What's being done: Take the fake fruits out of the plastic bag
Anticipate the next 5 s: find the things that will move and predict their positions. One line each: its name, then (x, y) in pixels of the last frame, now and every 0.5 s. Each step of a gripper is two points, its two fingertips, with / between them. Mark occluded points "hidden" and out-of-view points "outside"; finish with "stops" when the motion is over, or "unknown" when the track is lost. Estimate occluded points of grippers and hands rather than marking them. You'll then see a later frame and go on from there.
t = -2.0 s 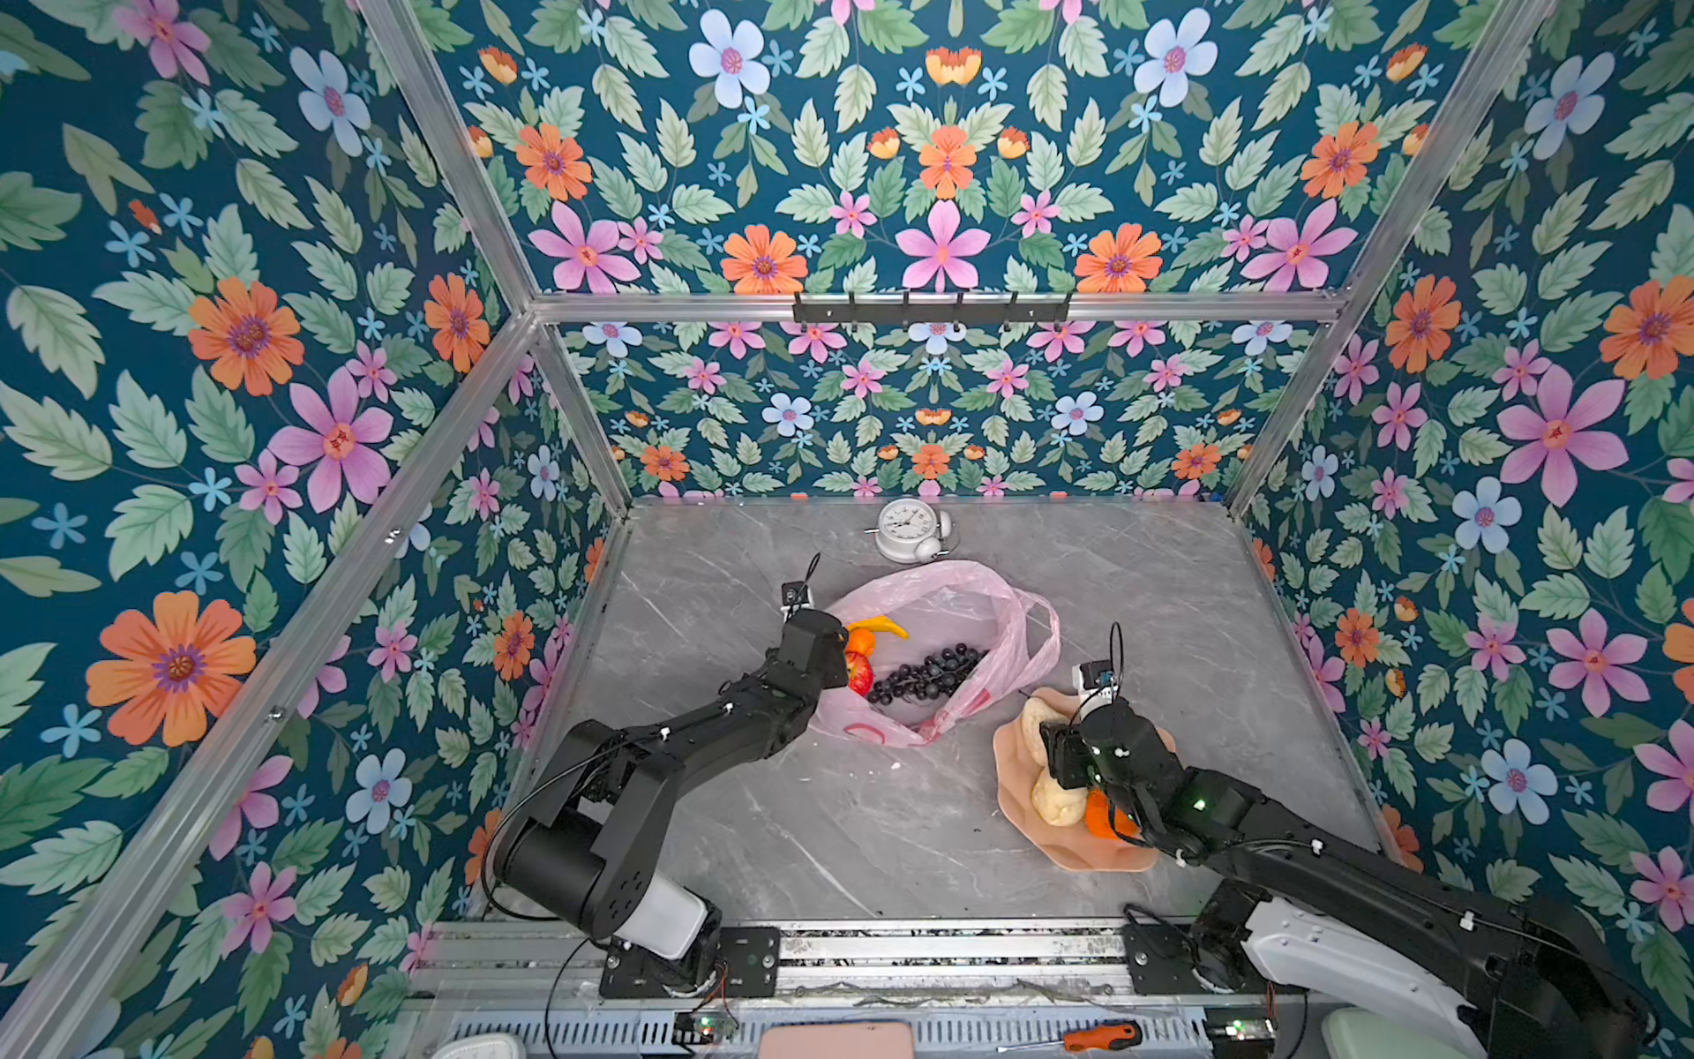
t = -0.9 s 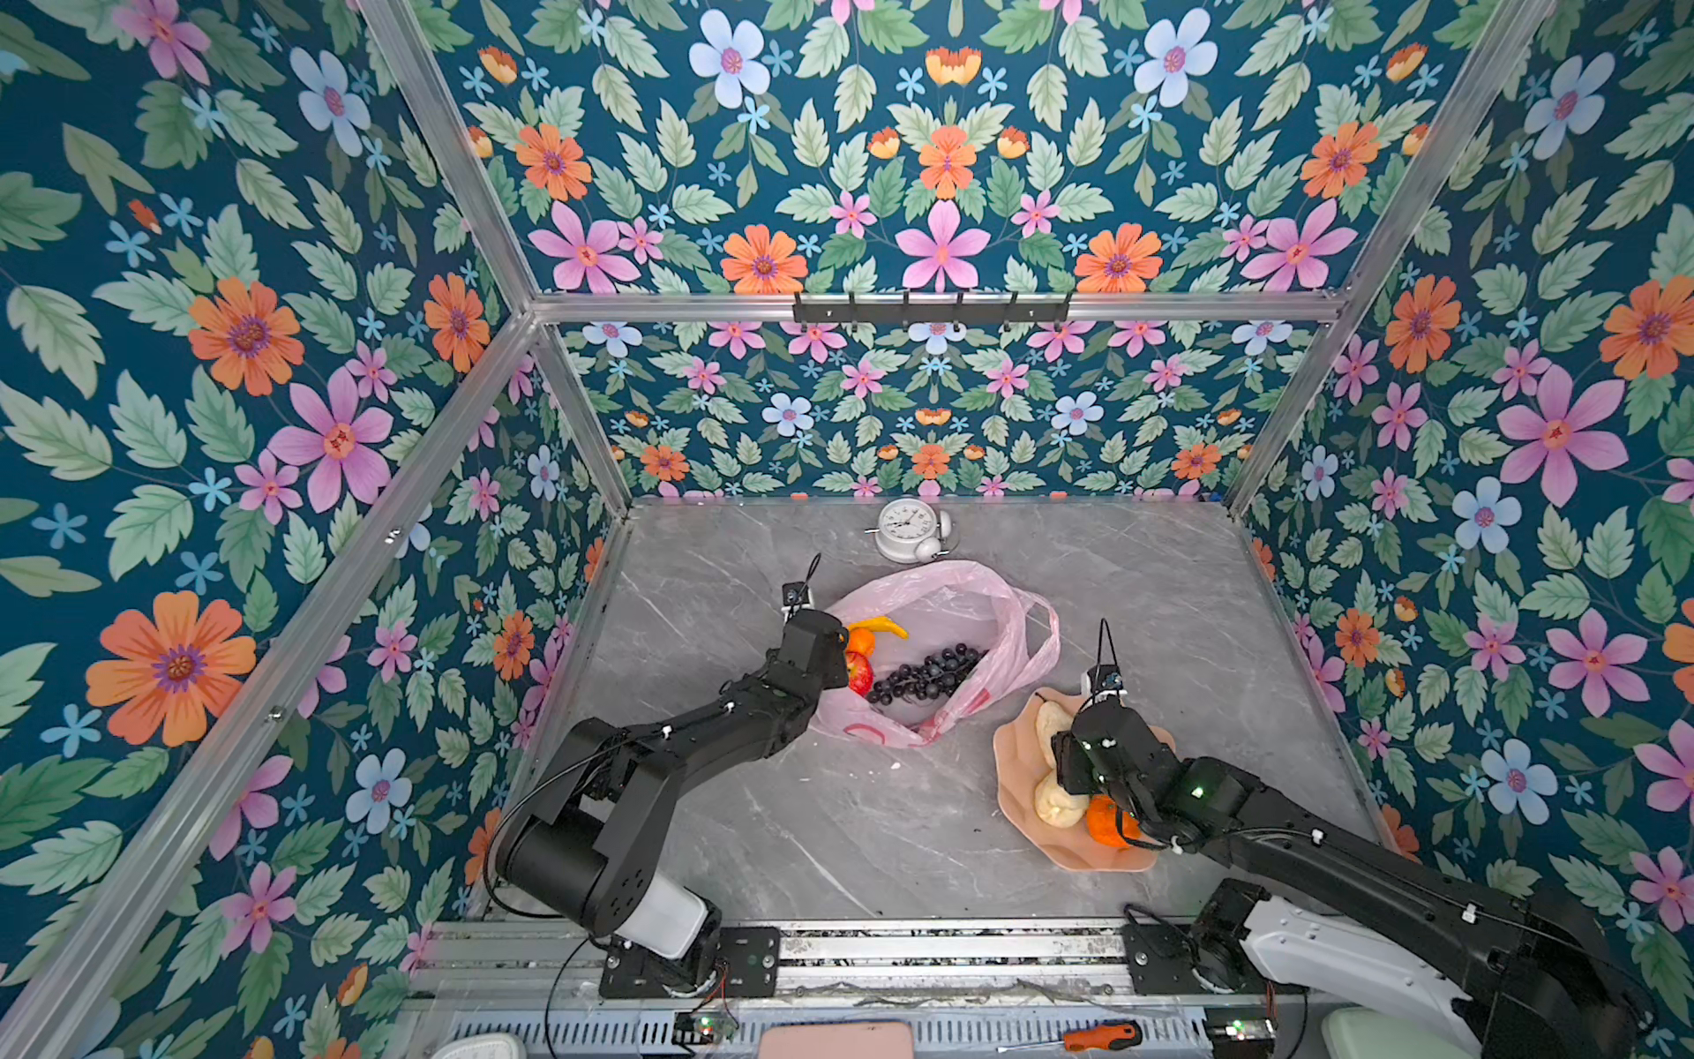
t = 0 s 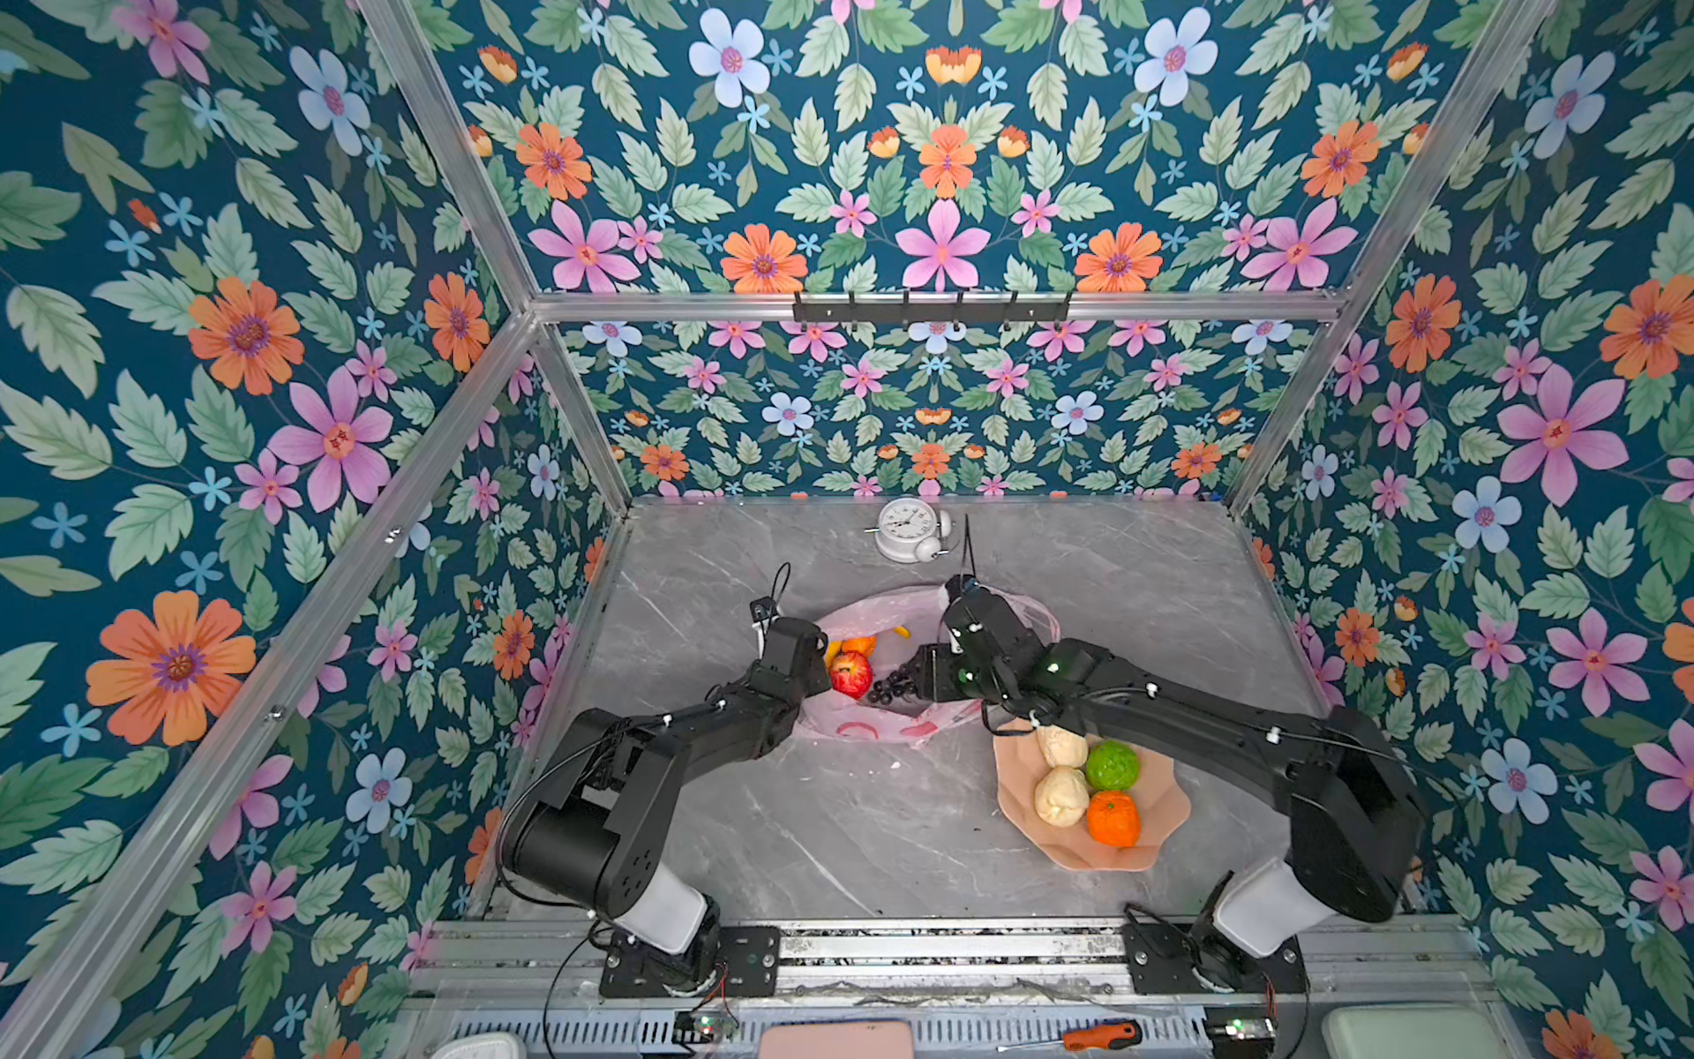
red apple: (850, 672) (860, 675) (865, 675) (869, 678) (871, 678) (877, 669) hidden hidden (1024, 739) (1027, 745) (1029, 752)
robot's right gripper: (911, 667)/(947, 664) (859, 669)/(905, 664) (852, 670)/(898, 664) (847, 671)/(892, 663) (854, 668)/(892, 659) (859, 660)/(897, 651) (899, 653)/(938, 643) (968, 691)/(1009, 680) (1001, 740)/(1042, 732) (1001, 754)/(1041, 748) (1004, 762)/(1045, 758)

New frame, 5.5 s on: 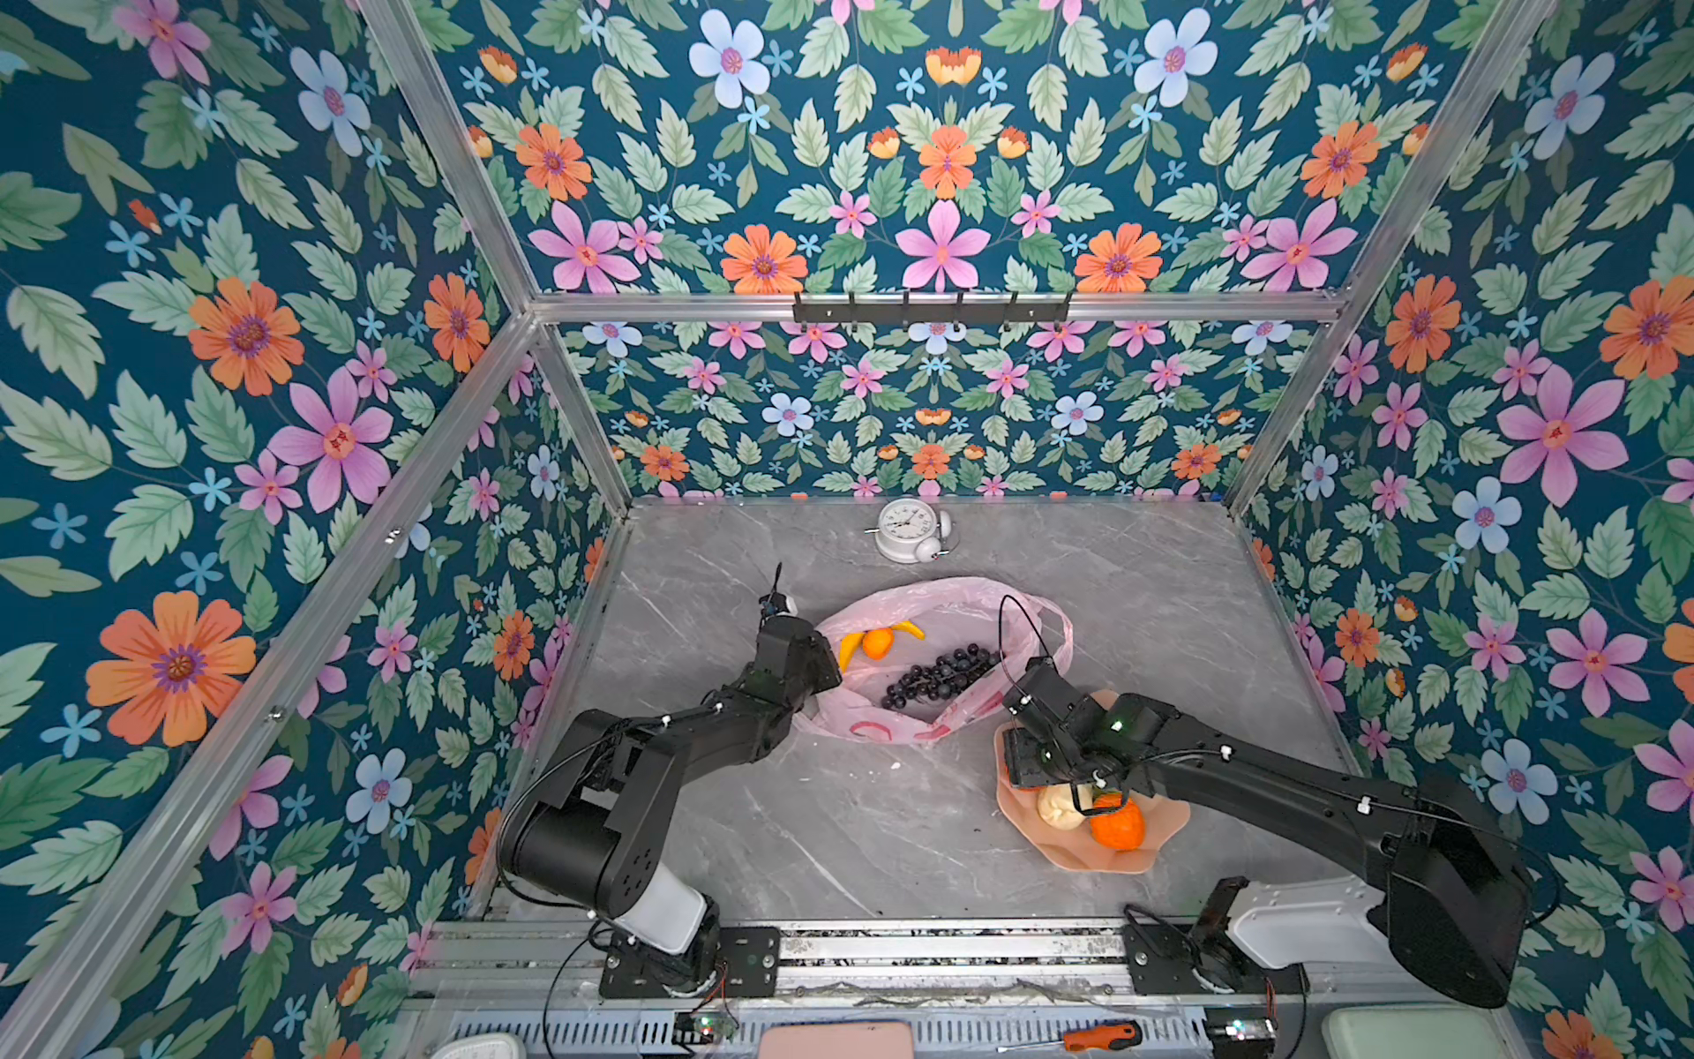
robot's right gripper: (1008, 760)/(1055, 755) (1016, 757)/(1063, 752) (1021, 759)/(1067, 753) (1008, 731)/(1057, 725) (920, 662)/(962, 657) (862, 647)/(893, 641) (854, 640)/(876, 630) (861, 636)/(891, 630) stops

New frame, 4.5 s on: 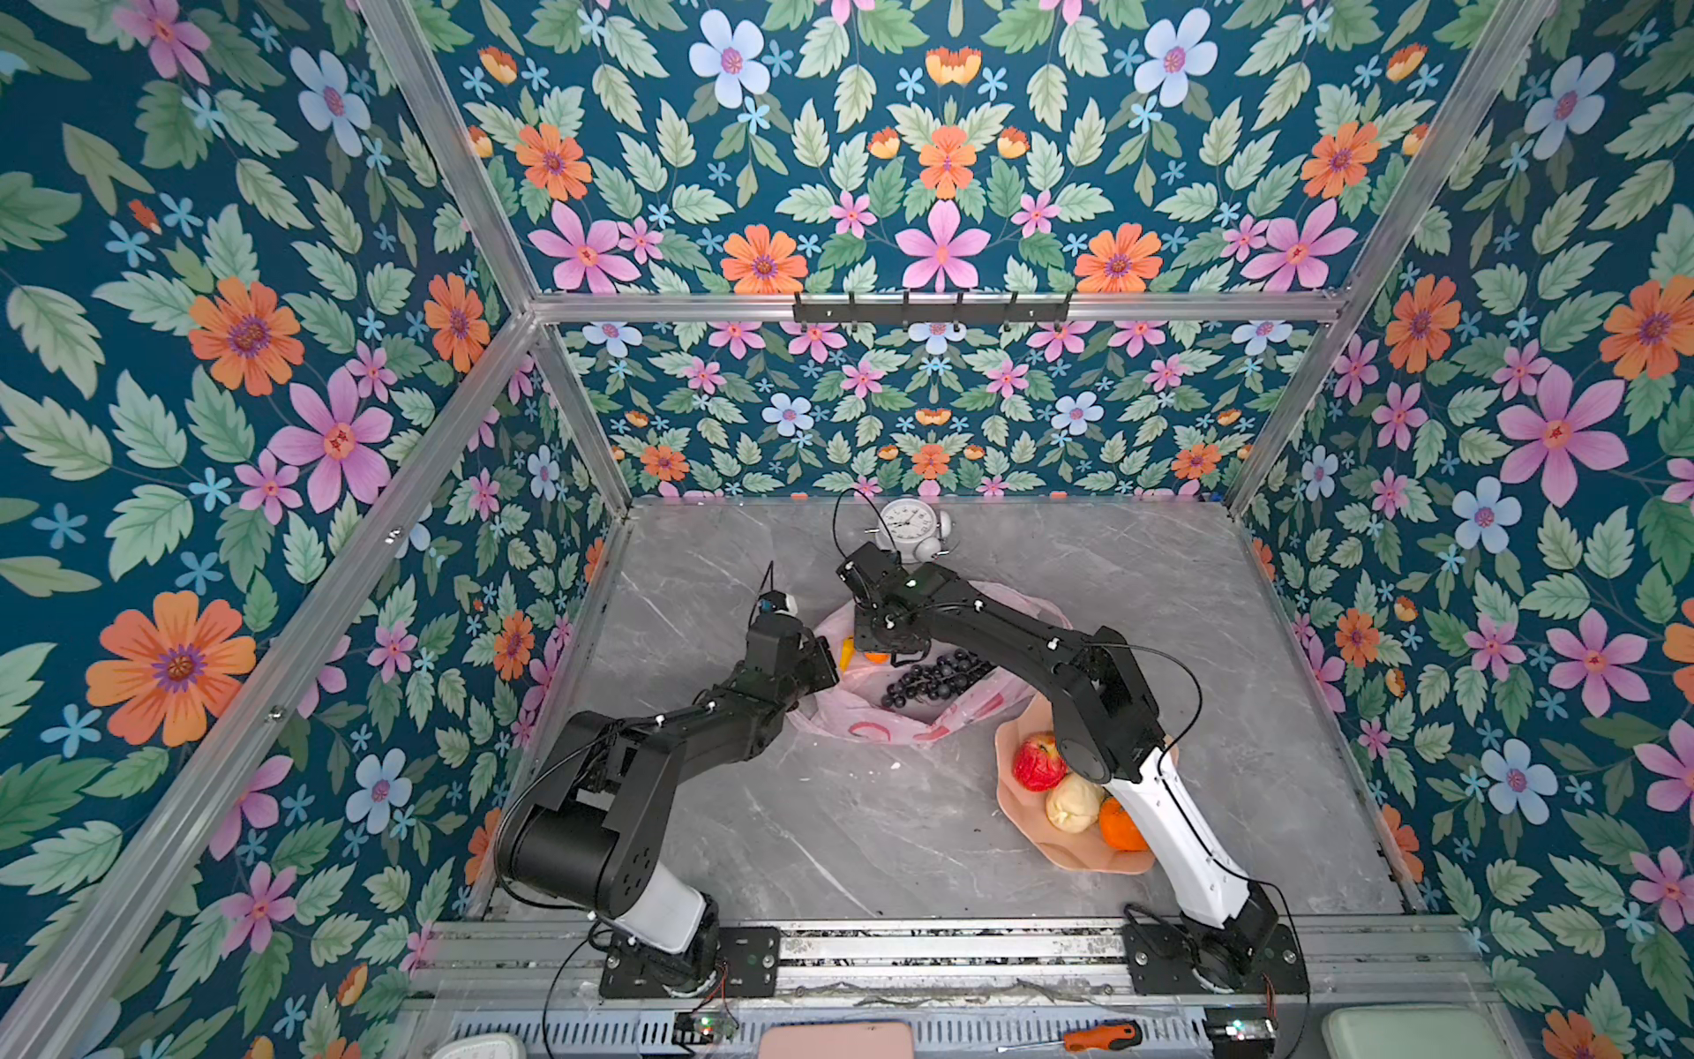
small orange fruit: (873, 646) (876, 649) (892, 638) (960, 668) (1026, 708) (1075, 748) (1090, 763) stops
robot's right gripper: (868, 635)/(895, 636) (870, 635)/(895, 635) (879, 632)/(902, 633) (943, 650)/(966, 653) (1020, 697)/(1042, 704) (1069, 738)/(1090, 747) (1084, 757)/(1105, 768) (1079, 748)/(1098, 760) (1081, 752)/(1105, 768) (1092, 760)/(1119, 778) (1098, 769)/(1121, 784)

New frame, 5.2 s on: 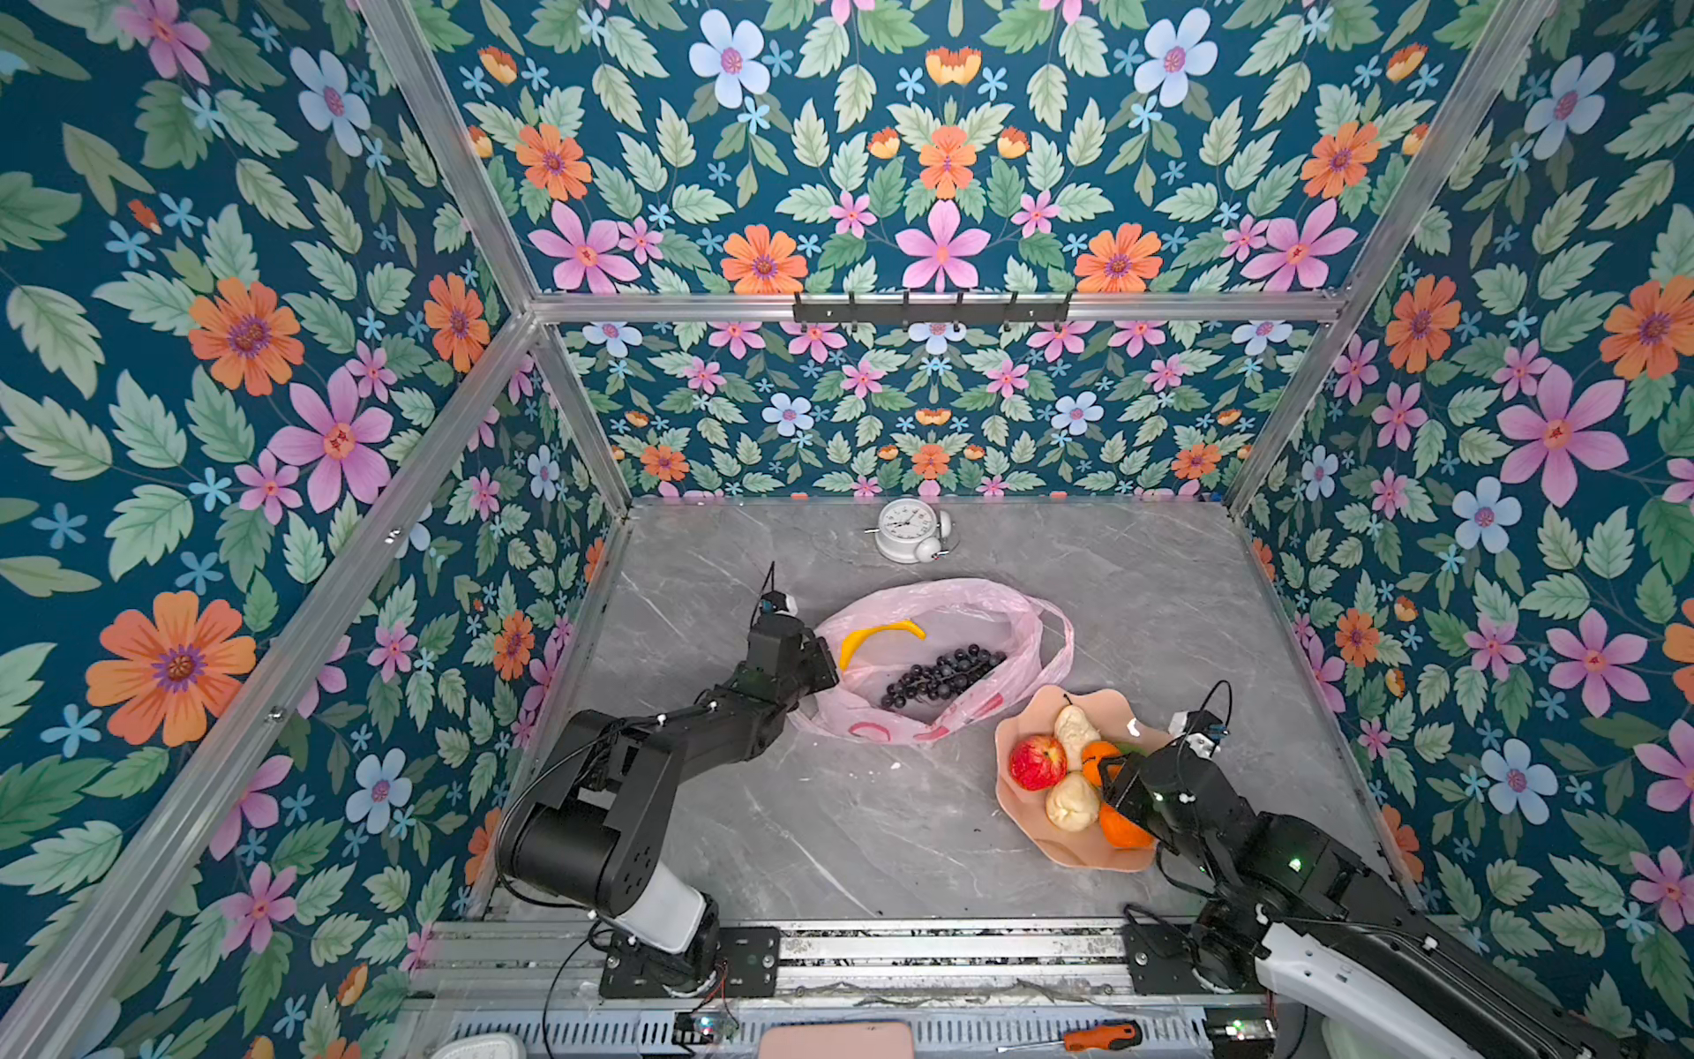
robot's left gripper: (824, 652)/(826, 651) (816, 646)/(818, 646) (786, 647)/(787, 646) (833, 649)/(834, 649) (805, 662)/(806, 662) (809, 660)/(810, 659) stops
robot's right gripper: (1098, 766)/(1126, 785) (1072, 713)/(1117, 727) (986, 666)/(1024, 670) (929, 684)/(958, 684) (867, 660)/(896, 659) (847, 656)/(877, 657) (836, 648)/(869, 649) (854, 650)/(880, 649) stops

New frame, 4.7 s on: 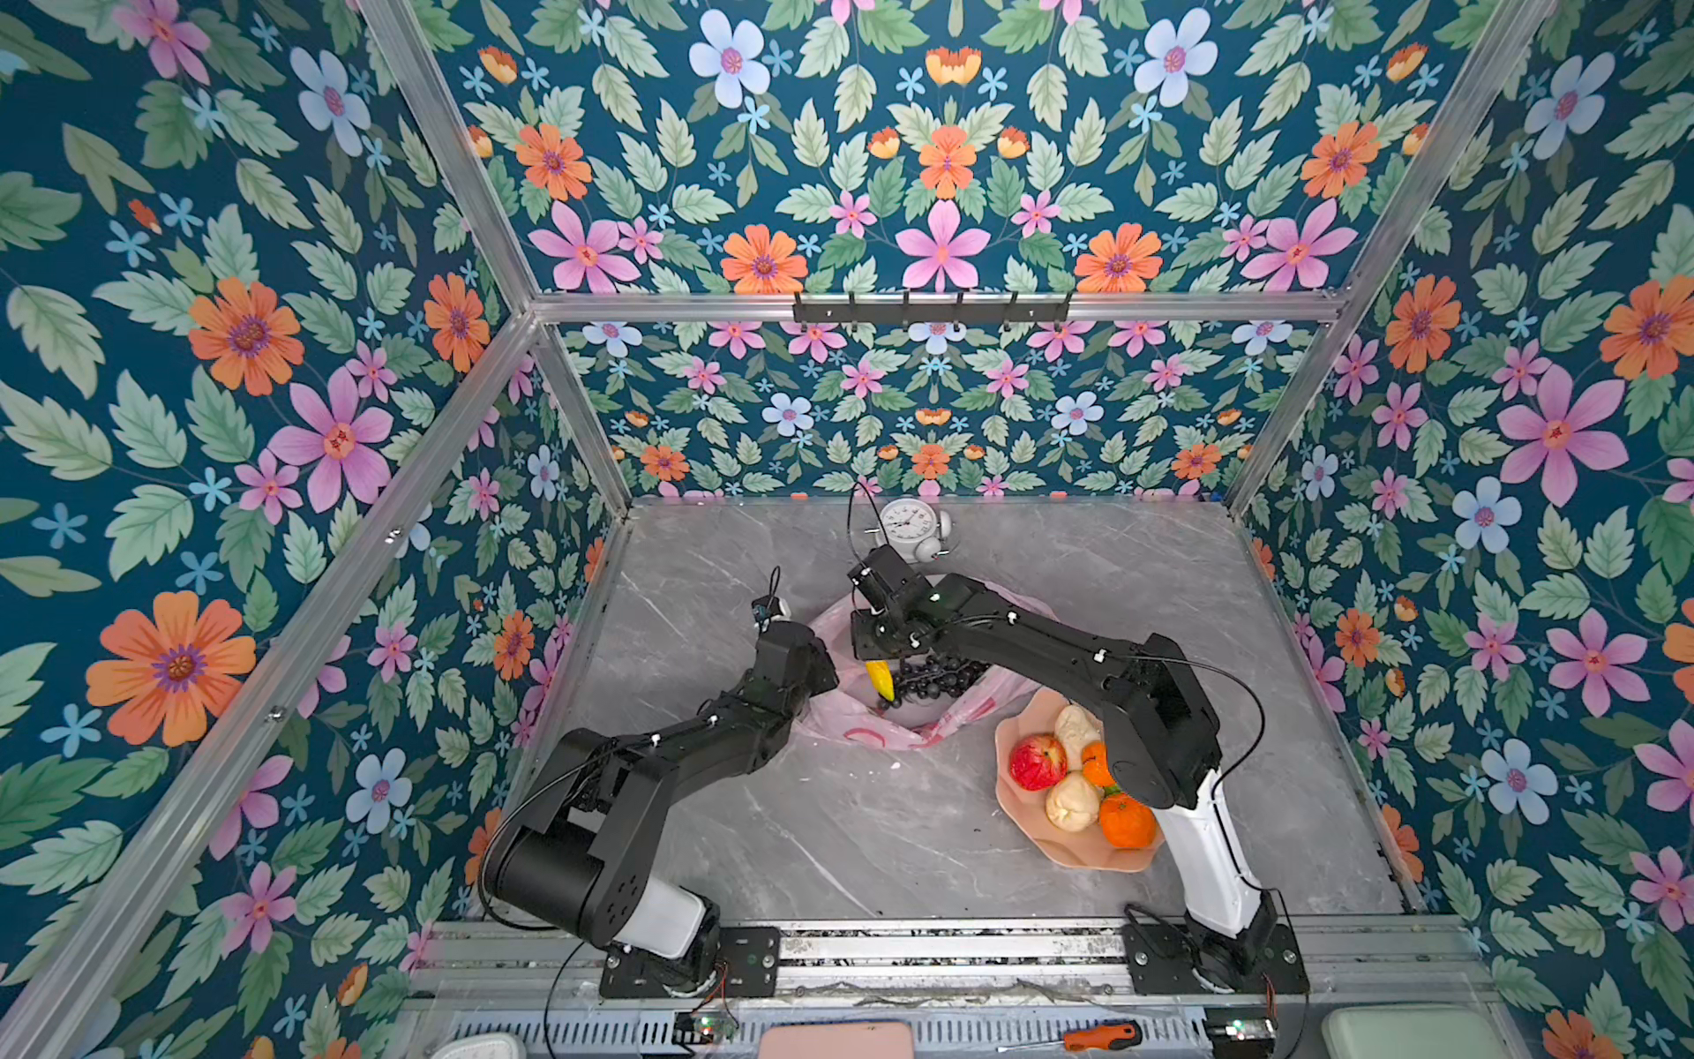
yellow banana: (876, 651) (881, 670) (924, 696) (991, 738) (1028, 784) (1037, 801) (1052, 795) (1068, 789) stops
robot's right gripper: (861, 639)/(876, 638) (866, 668)/(881, 664) (911, 699)/(925, 692) (982, 735)/(996, 727) (1012, 797)/(1026, 787) (1021, 807)/(1035, 798) (1031, 790)/(1046, 782) (1048, 783)/(1067, 775) (1056, 781)/(1080, 772) stops

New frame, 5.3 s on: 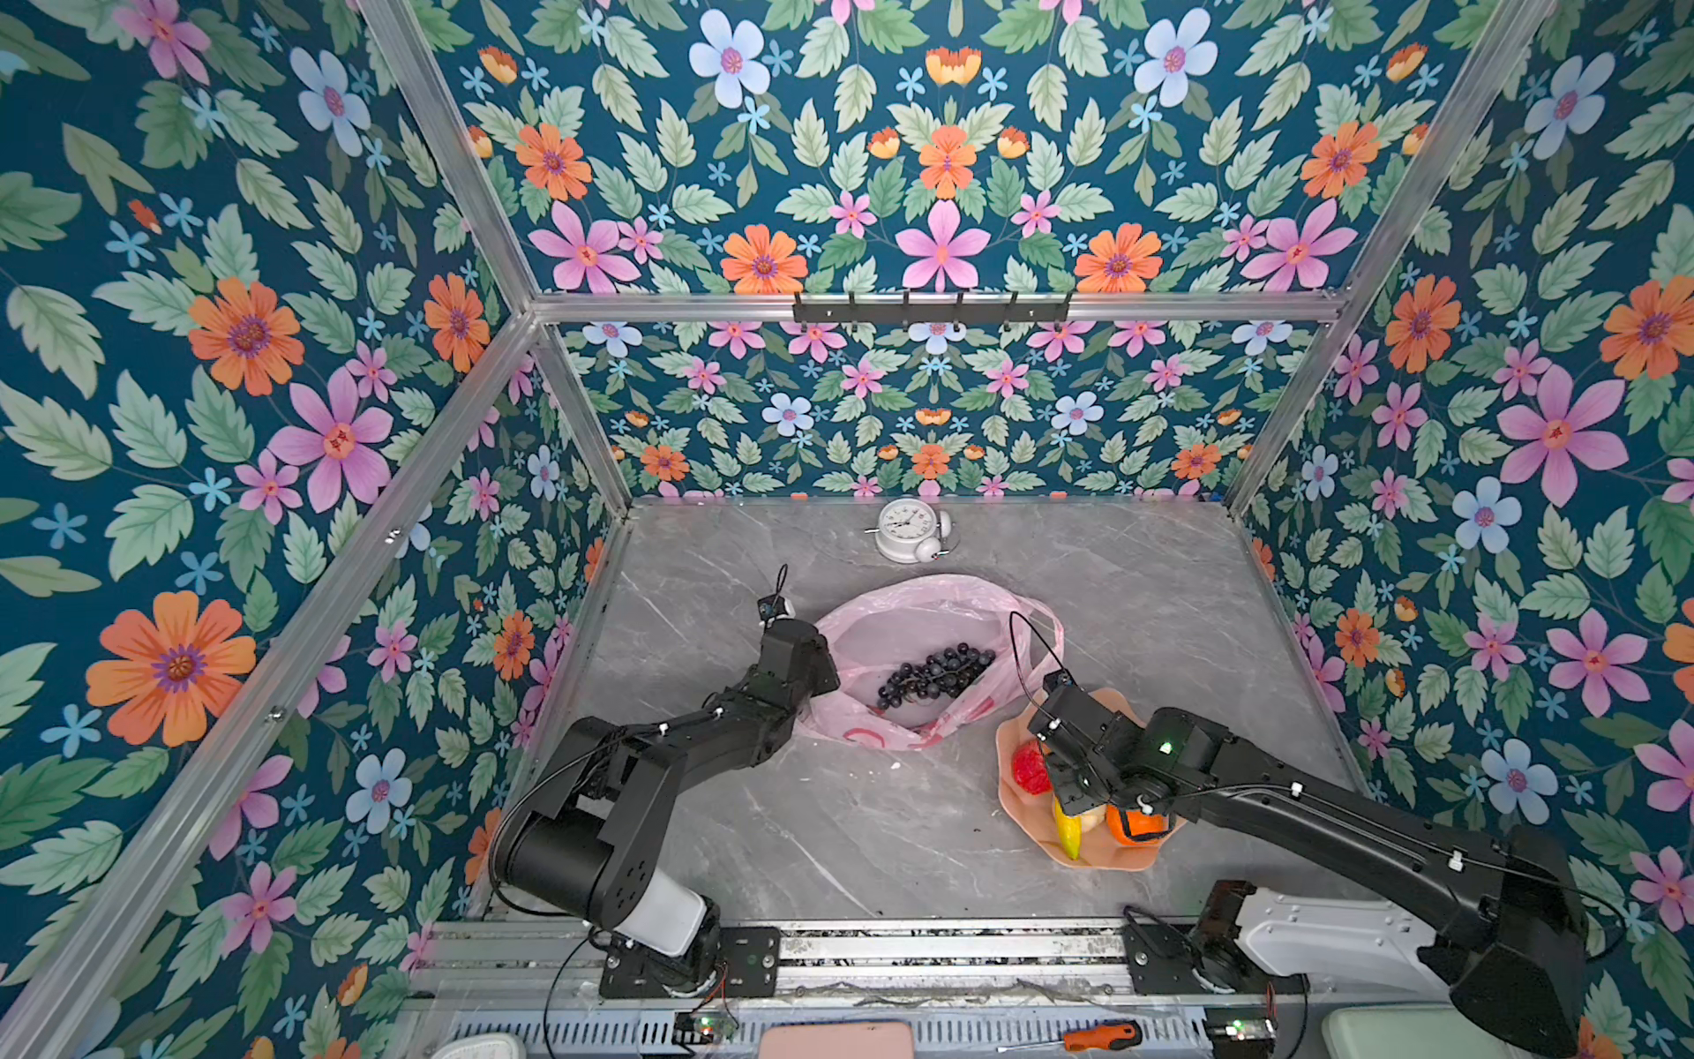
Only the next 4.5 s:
robot's right gripper: (1055, 778)/(1086, 766) (1053, 796)/(1086, 785) (1054, 789)/(1075, 782) (1057, 777)/(1081, 770) (1060, 772)/(1088, 764) (1039, 745)/(1068, 737) (946, 673)/(977, 666) (952, 672)/(994, 673) (948, 661)/(1000, 676) (923, 642)/(971, 659)

